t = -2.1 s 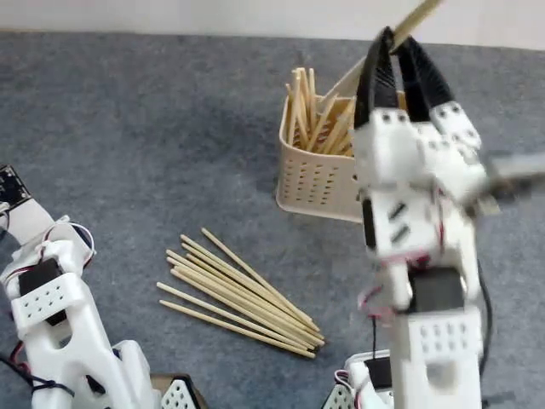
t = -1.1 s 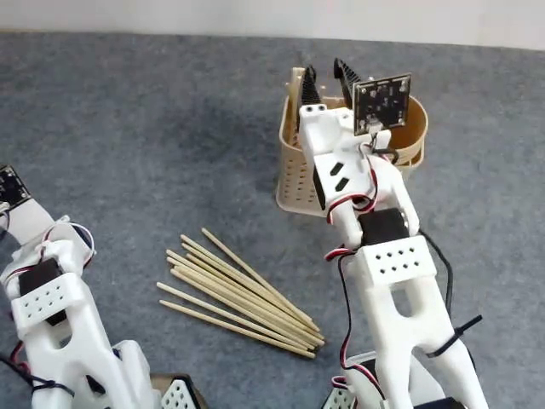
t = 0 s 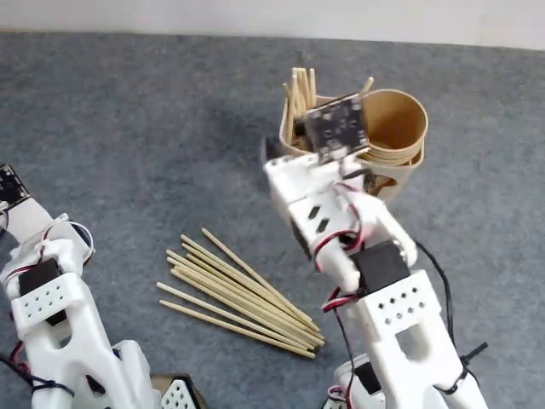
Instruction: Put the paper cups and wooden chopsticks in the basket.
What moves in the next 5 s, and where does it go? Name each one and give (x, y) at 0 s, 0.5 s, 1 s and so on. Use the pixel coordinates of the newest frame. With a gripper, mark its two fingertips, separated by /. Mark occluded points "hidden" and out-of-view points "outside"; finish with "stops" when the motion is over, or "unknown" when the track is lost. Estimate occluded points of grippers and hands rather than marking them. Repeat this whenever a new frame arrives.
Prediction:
wooden chopstick: (261, 279) (261, 279) (261, 279) (261, 279) (259, 277) (250, 261) (243, 240) (241, 224) (244, 208) (261, 190) (289, 171)
right gripper: (267, 138)/(297, 126) (225, 226)/(250, 213) (243, 273)/(261, 258) (253, 284)/(269, 271) (255, 279)/(261, 273) (247, 264)/(253, 259) (241, 243)/(248, 238) (237, 223)/(246, 218) (240, 204)/(250, 199) (256, 178)/(269, 173) (283, 147)/(300, 141)

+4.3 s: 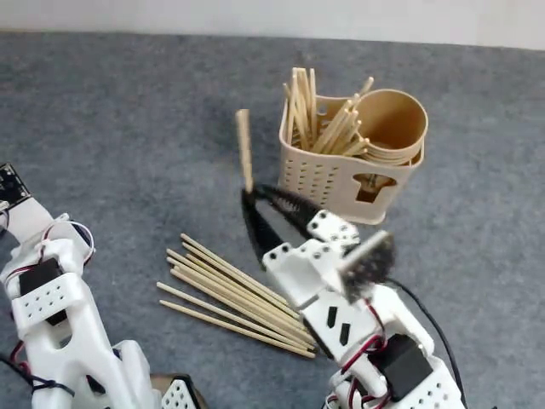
wooden chopstick: (250, 198) (278, 179) (306, 160) (328, 145) stops
right gripper: (245, 191)/(256, 186) (272, 159)/(287, 154) (299, 128)/(318, 121) (319, 106)/(342, 98) (312, 122)/(338, 112) (258, 204)/(280, 192) (244, 258)/(263, 245) (244, 278)/(261, 264) (241, 281)/(257, 268) (243, 285)/(258, 272) (247, 282)/(257, 272)

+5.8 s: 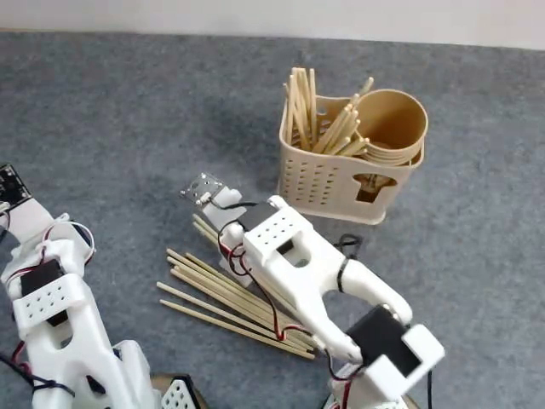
beige perforated basket: (349, 162) (349, 162) (349, 162) (349, 162) (349, 162) (349, 162) (349, 162) (349, 162) (347, 165) (330, 213) (341, 193)
stack of brown paper cups: (387, 136) (387, 136) (387, 136) (387, 136) (387, 136) (387, 136) (387, 136) (387, 136) (386, 141) (354, 236) (365, 220)
wooden chopstick: (251, 267) (244, 251) (241, 233) (243, 206) (266, 155) (294, 109) (313, 72) (301, 124) (300, 129) hidden hidden
wooden chopstick: (252, 273) (245, 256) (242, 238) (242, 212) (264, 161) (291, 113) (311, 75) (298, 127) (296, 131) hidden hidden
right gripper: (247, 273)/(254, 265) (240, 256)/(248, 250) (231, 237)/(242, 229) (230, 209)/(245, 200) (253, 155)/(271, 148) (282, 111)/(299, 109) (304, 80)/(320, 82) (307, 81)/(334, 72) (301, 123)/(325, 114) (235, 222)/(259, 210) (262, 200)/(286, 189)

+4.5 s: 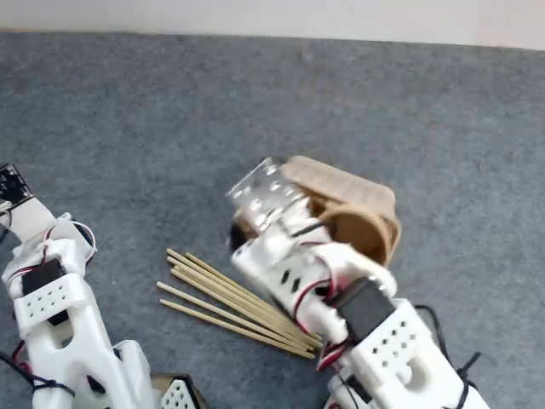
beige perforated basket: (330, 213) (341, 193) (351, 174) (364, 165) (377, 157) (369, 144) (370, 139) stops
stack of brown paper cups: (354, 236) (365, 220) (376, 204) (404, 175) (432, 146) (412, 126) (408, 115) (409, 111) stops
wooden chopstick: hidden hidden (294, 170) (316, 157) (338, 143) (322, 120) (323, 101) stops
wooden chopstick: hidden hidden (292, 169) (314, 157) (335, 145) (319, 122) (320, 102) stops
right gripper: (235, 222)/(259, 210) (262, 200)/(286, 189) (289, 178)/(313, 169) (325, 136)/(351, 130) (361, 94)/(388, 90) (357, 75)/(384, 71) (343, 73)/(370, 67) (283, 160)/(306, 150) (213, 268)/(230, 253) (209, 302)/(224, 286) (236, 298)/(247, 286)

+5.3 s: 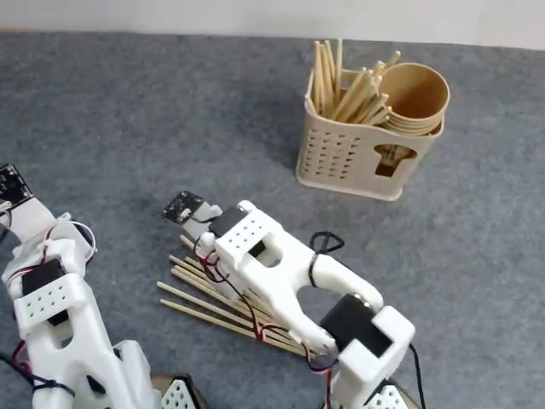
wooden chopstick: (240, 286) (244, 256) (248, 199) (245, 139) (277, 70) (312, 58) (347, 45) (347, 96) (347, 112) stops
wooden chopstick: (260, 300) (264, 279) (263, 225) (255, 167) (280, 104) (313, 89) (345, 75) (344, 111) (340, 124) stops
left gripper: (58, 262)/(66, 258) (58, 262)/(66, 258) (58, 262)/(66, 258) (58, 262)/(66, 258) (58, 262)/(66, 258) (58, 262)/(66, 258) (58, 262)/(66, 258) (58, 262)/(66, 258) (64, 257)/(73, 254) (96, 232)/(104, 231) (159, 236)/(167, 242)
right gripper: (242, 294)/(249, 287) (244, 262)/(251, 256) (241, 208)/(252, 202) (237, 145)/(252, 140) (267, 85)/(285, 82) (302, 59)/(321, 56) (338, 33)/(358, 29) (317, 70)/(327, 68) (314, 158)/(322, 156) (339, 223)/(345, 221) (356, 266)/(362, 263)

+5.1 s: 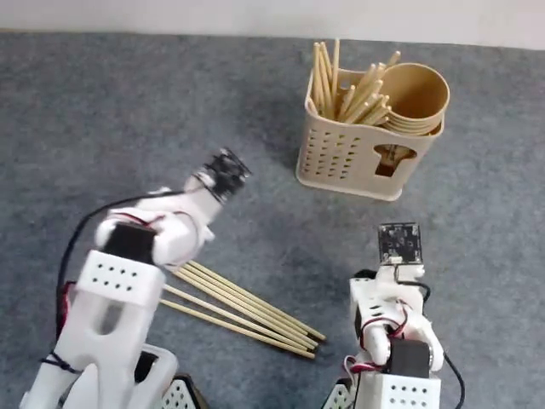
wooden chopstick: (255, 298) (255, 298) (255, 298) (247, 284) (241, 253) (244, 204) (262, 147) (302, 64) (322, 79) (341, 95) (342, 111)
wooden chopstick: (243, 302) (243, 302) (243, 302) (260, 288) (263, 279) stops
wooden chopstick: (242, 308) (242, 308) (242, 308) (249, 291) (250, 283) stops
left gripper: (173, 239)/(181, 245) (216, 273)/(223, 291) (233, 284)/(238, 308) (241, 278)/(242, 287) (241, 249)/(244, 256) (247, 197)/(251, 204) (263, 139)/(269, 145) (305, 27)/(317, 27) (327, 23)/(345, 23) (349, 18)/(372, 20) (333, 47)/(358, 53)
right gripper: (359, 273)/(365, 271) (377, 279)/(384, 278) (380, 269)/(387, 267) stops

